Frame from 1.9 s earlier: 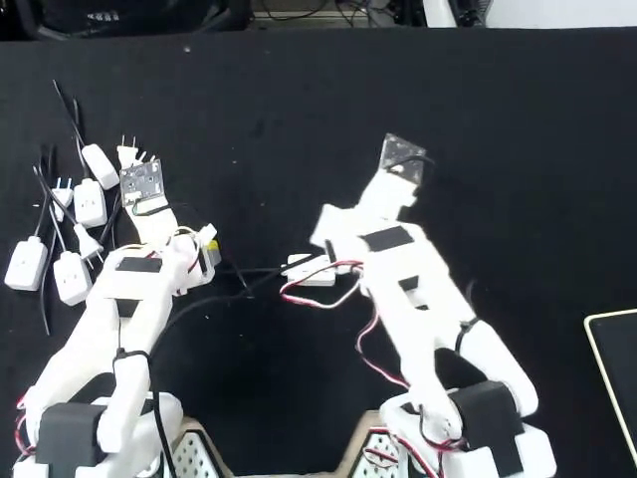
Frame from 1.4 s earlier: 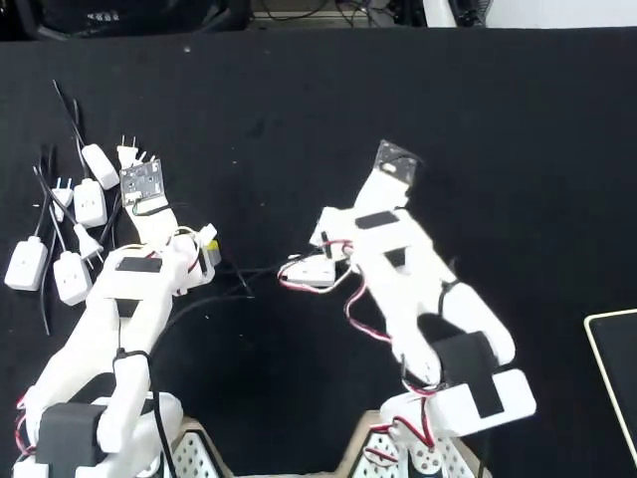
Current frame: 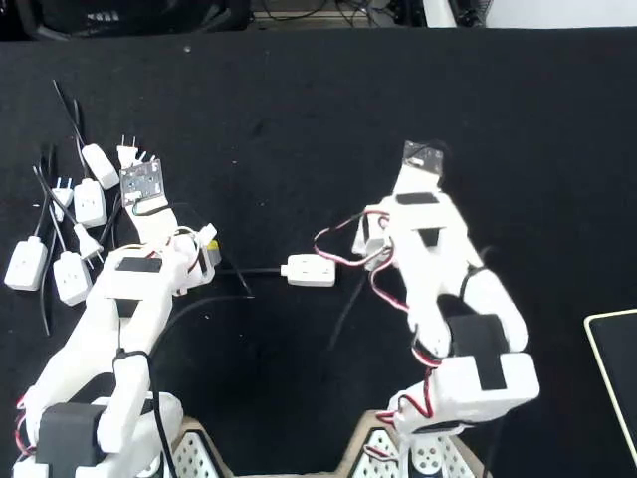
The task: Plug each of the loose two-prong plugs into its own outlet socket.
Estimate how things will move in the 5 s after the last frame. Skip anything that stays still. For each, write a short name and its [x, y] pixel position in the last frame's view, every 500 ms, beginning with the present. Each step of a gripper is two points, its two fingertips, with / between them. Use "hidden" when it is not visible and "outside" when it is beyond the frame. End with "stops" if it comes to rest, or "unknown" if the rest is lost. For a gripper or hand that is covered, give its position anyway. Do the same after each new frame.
white two-prong plug with black cord: [377, 257] [408, 166] [395, 257] [392, 265] [389, 266] [389, 269] [389, 271] [384, 280] [378, 290] [372, 289] [370, 289]
right gripper: [369, 252]/[386, 257] [404, 176]/[419, 161] [394, 267]/[403, 249] [391, 275]/[401, 258] [388, 276]/[398, 259] [388, 279]/[397, 262] [387, 281]/[396, 264] [382, 289]/[392, 272] [376, 299]/[386, 282] [370, 299]/[380, 282] [368, 299]/[378, 282]

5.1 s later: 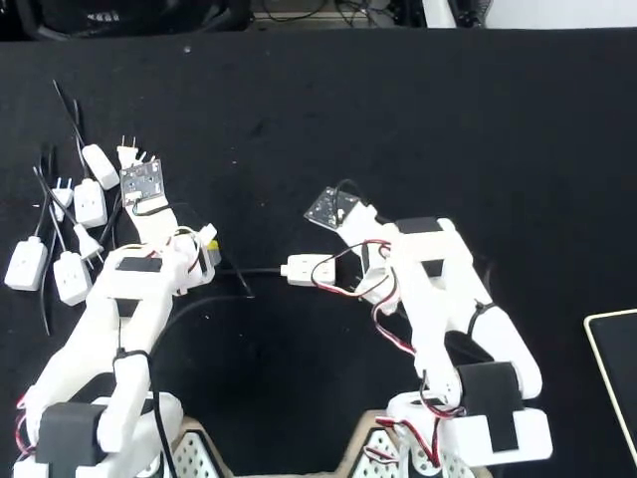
white two-prong plug with black cord: [370, 289] [365, 294] [364, 307] [364, 313] [318, 310] [287, 302] [279, 298] [277, 296] [269, 286] [269, 286] [294, 282]
left gripper: [191, 261]/[215, 255] [191, 261]/[215, 255] [191, 261]/[215, 255] [191, 261]/[215, 255] [182, 251]/[214, 243] [189, 244]/[231, 238] [202, 244]/[245, 244] [212, 246]/[256, 251] [210, 242]/[253, 248] [210, 242]/[253, 248] [198, 244]/[240, 247]
right gripper: [368, 299]/[378, 282] [363, 304]/[373, 287] [361, 315]/[371, 299] [360, 322]/[371, 305] [313, 319]/[325, 303] [282, 311]/[294, 295] [274, 307]/[286, 291] [272, 305]/[284, 289] [266, 298]/[278, 282] [266, 297]/[278, 281] [289, 292]/[303, 277]

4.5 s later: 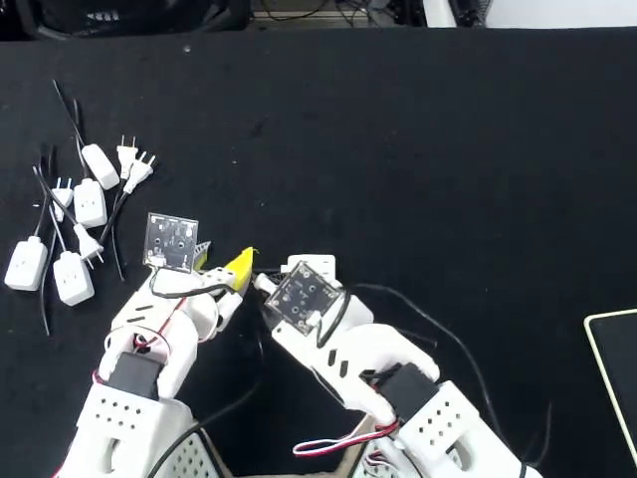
white outlet socket with black cord: [310, 270] [310, 270] [310, 270] [310, 267] [312, 259] [313, 254] stops
white two-prong plug with black cord: [269, 286] [294, 282] [319, 278] [331, 272] [338, 259] [342, 239] [341, 217] [335, 231] [333, 236] stops
left gripper: [210, 242]/[253, 248] [198, 244]/[240, 247] [185, 246]/[227, 246] [186, 255]/[226, 252] [195, 271]/[234, 269] [202, 273]/[238, 272] [206, 265]/[241, 263] stops
right gripper: [266, 297]/[278, 281] [289, 292]/[303, 277] [313, 287]/[327, 273] [325, 281]/[339, 267] [332, 268]/[347, 254] [336, 247]/[351, 235] [335, 224]/[351, 213] [328, 236]/[344, 225] stops

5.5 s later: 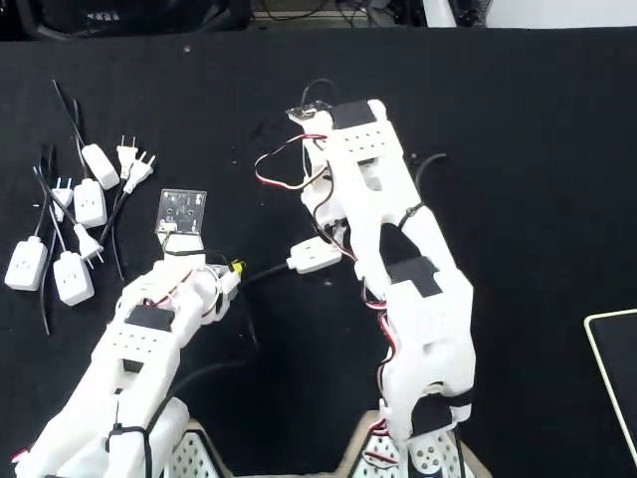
white outlet socket with black cord: [315, 254] [304, 261] [304, 260] [305, 257] [304, 258] [303, 261] [302, 264] [416, 181] [476, 179] [522, 191] [533, 195]
white two-prong plug with black cord: [336, 235] [324, 244] [323, 246] [324, 245] hidden hidden hidden hidden hidden hidden hidden
left gripper: [207, 266]/[242, 264] [207, 266]/[242, 264] [207, 266]/[242, 264] [185, 266]/[220, 260] [166, 272]/[198, 262] [155, 277]/[185, 264] stops
right gripper: [329, 240]/[344, 229] [317, 248]/[332, 237] [317, 249]/[334, 238] [306, 237]/[338, 225] [302, 253]/[325, 226] [301, 273]/[310, 236] [306, 279]/[304, 247] [368, 228]/[382, 206] [465, 188]/[493, 179] [510, 197]/[538, 193] [520, 199]/[550, 198]

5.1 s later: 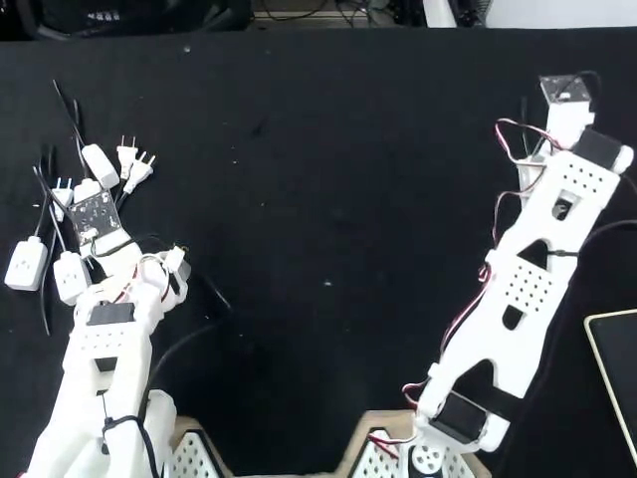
white outlet socket with black cord: [72, 277] [72, 277] [72, 277] [72, 277] [72, 277] [72, 277] [71, 277] [62, 283] [61, 260] [116, 246] [206, 264]
left gripper: [155, 277]/[185, 264] [155, 277]/[185, 264] [155, 277]/[185, 264] [154, 274]/[184, 261] [113, 268]/[147, 254] [63, 263]/[100, 246] [49, 275]/[87, 258] [46, 282]/[78, 270] [46, 257]/[79, 247] [102, 240]/[135, 240] [191, 257]/[224, 263]
right gripper: [522, 199]/[552, 199] [532, 154]/[571, 165] [526, 144]/[565, 155] [397, 227]/[434, 221] [348, 255]/[381, 243] [319, 268]/[348, 255] [314, 271]/[341, 257] [314, 272]/[341, 259] [336, 263]/[365, 252] [357, 253]/[387, 246] [360, 251]/[390, 245]

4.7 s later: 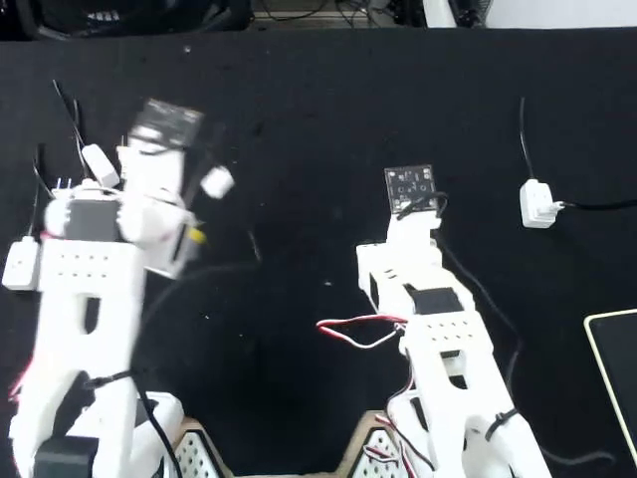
white outlet socket with black cord: [170, 250] [230, 274] [231, 269] stops
left gripper: [156, 243]/[190, 250] [214, 266]/[247, 272] [184, 264]/[216, 267] [207, 277]/[238, 285] [201, 273]/[232, 279] [194, 268]/[224, 272] [188, 268]/[216, 272] [189, 262]/[218, 264] [199, 268]/[229, 271] [192, 265]/[221, 265] [190, 260]/[219, 259]
right gripper: [360, 251]/[390, 245] [360, 251]/[390, 245] [360, 251]/[390, 245] [371, 247]/[401, 243] [387, 242]/[417, 241] stops

